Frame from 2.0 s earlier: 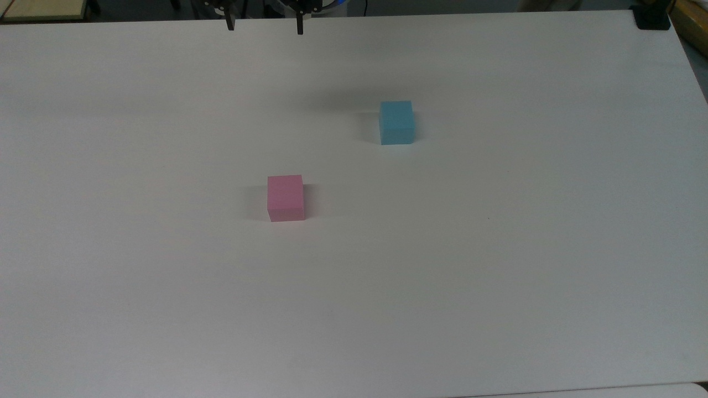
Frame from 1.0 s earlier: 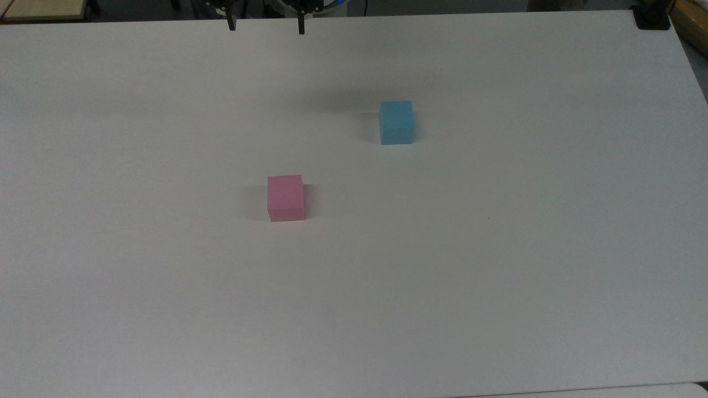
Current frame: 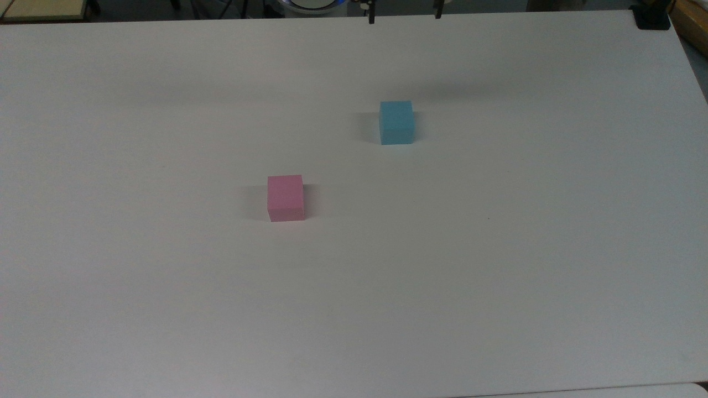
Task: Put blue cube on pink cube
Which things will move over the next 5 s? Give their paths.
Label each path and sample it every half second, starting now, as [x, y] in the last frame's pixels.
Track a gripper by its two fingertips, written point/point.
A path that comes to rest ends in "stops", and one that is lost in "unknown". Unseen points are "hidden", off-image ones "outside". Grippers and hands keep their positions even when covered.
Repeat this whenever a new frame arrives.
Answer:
blue cube: [396, 123] [396, 123] [396, 123] [396, 123] [395, 123] [396, 123] [399, 124] [399, 124] [400, 124] [404, 117] [406, 95]
gripper: [375, 20]/[434, 14] [392, 28]/[449, 22] [387, 75]/[437, 70] [390, 102]/[436, 96] [387, 117]/[431, 112] [384, 118]/[429, 114] [384, 119]/[430, 115] [384, 120]/[428, 116] [387, 125]/[422, 123] [392, 124]/[421, 122] [391, 94]/[422, 92]

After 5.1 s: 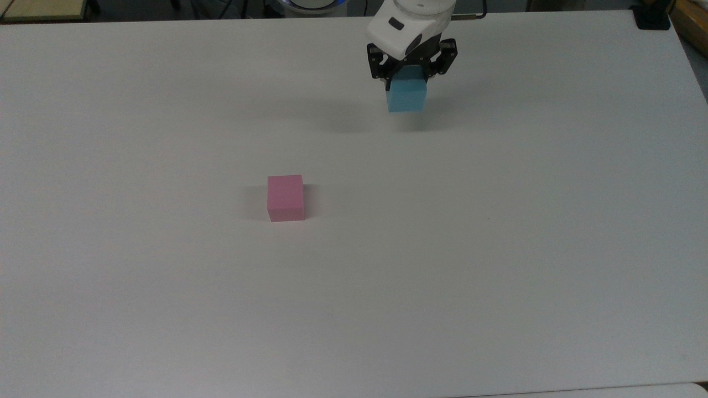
blue cube: [406, 88] [403, 81] [353, 102] [293, 151] [276, 164] [279, 171] [282, 187] stops
gripper: [392, 88]/[423, 86] [389, 80]/[422, 78] [333, 103]/[369, 103] [277, 151]/[313, 153] [262, 163]/[297, 161] [266, 173]/[299, 171] [269, 188]/[302, 187] [270, 189]/[307, 187] [256, 178]/[308, 175] [247, 118]/[305, 117] [231, 41]/[293, 46]

